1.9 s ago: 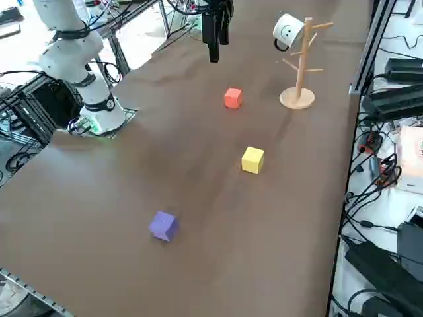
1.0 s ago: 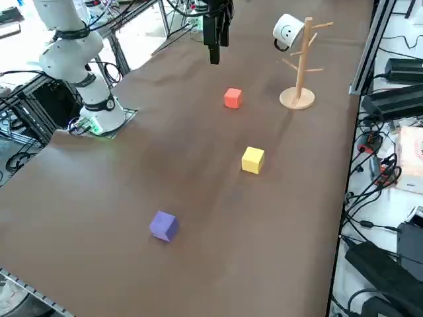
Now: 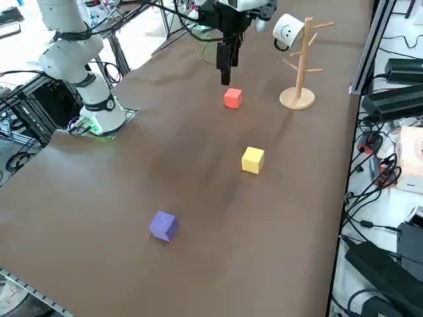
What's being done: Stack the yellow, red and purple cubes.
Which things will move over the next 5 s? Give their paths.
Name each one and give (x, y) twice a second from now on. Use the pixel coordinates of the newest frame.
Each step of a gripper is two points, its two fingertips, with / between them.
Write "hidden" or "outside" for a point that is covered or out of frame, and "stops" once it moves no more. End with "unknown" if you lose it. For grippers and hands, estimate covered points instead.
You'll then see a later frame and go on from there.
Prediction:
gripper: (226, 84)/(234, 66) (241, 105)/(248, 87) (252, 126)/(258, 107) (260, 145)/(265, 126) (257, 153)/(262, 134) (253, 159)/(259, 140) (251, 161)/(258, 143) (249, 164)/(256, 146) (248, 165)/(256, 147) stops

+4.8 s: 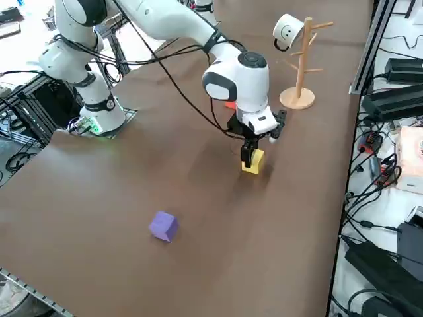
yellow cube: (252, 160) (252, 160) (252, 161) (247, 156) (235, 147) (224, 138) (216, 138) (210, 141) (206, 144) (209, 146) (211, 147)
gripper: (248, 167)/(255, 149) (247, 168)/(255, 150) (249, 166)/(254, 153) (249, 166)/(254, 153) (243, 157)/(249, 144) (222, 143)/(229, 130) (200, 136)/(207, 124) (196, 143)/(203, 131) (202, 149)/(209, 137) (205, 151)/(212, 139) (206, 152)/(213, 139)

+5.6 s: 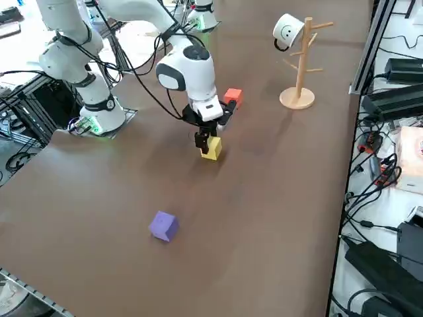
gripper: (205, 153)/(214, 137) (206, 150)/(215, 134) (203, 133)/(212, 117) (216, 108)/(225, 93) (225, 92)/(234, 79) (227, 89)/(236, 77) (229, 95)/(237, 83) (229, 97)/(237, 85) (228, 99)/(237, 88) stops

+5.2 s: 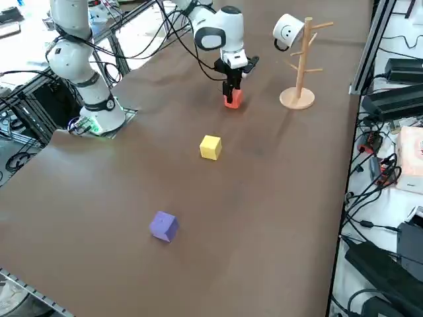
red cube: (233, 98) (234, 97) (232, 97) (228, 96) (224, 95) (212, 110) (205, 121) (202, 127) (204, 130) (205, 132) (207, 134)
gripper: (230, 102)/(238, 91) (233, 101)/(239, 92) (233, 97)/(239, 90) (231, 89)/(239, 82) (220, 98)/(229, 89) (207, 117)/(215, 106) (201, 125)/(208, 114) (198, 132)/(206, 120) (200, 135)/(208, 123) (202, 137)/(211, 126) (204, 139)/(212, 127)

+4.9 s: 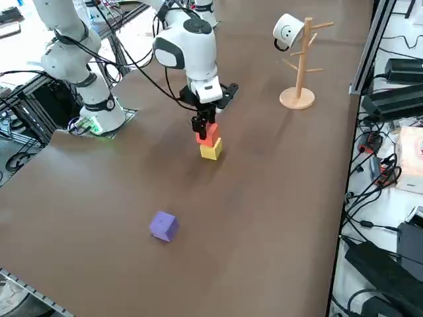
gripper: (204, 138)/(212, 127) (204, 140)/(212, 128) (204, 140)/(213, 127) (204, 140)/(214, 125) (205, 141)/(216, 125) (207, 139)/(218, 123) (207, 137)/(217, 121) (205, 132)/(216, 116) (193, 136)/(206, 118) (169, 160)/(183, 140) (145, 194)/(159, 171)

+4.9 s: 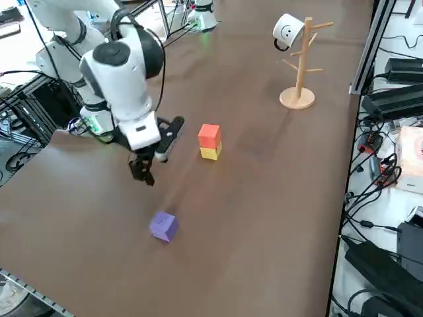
gripper: (150, 184)/(164, 162) (139, 218)/(153, 193) (154, 234)/(166, 208) (164, 233)/(175, 207) (164, 233)/(175, 207) (160, 234)/(171, 208) (157, 236)/(168, 210) (158, 236)/(169, 210) stops

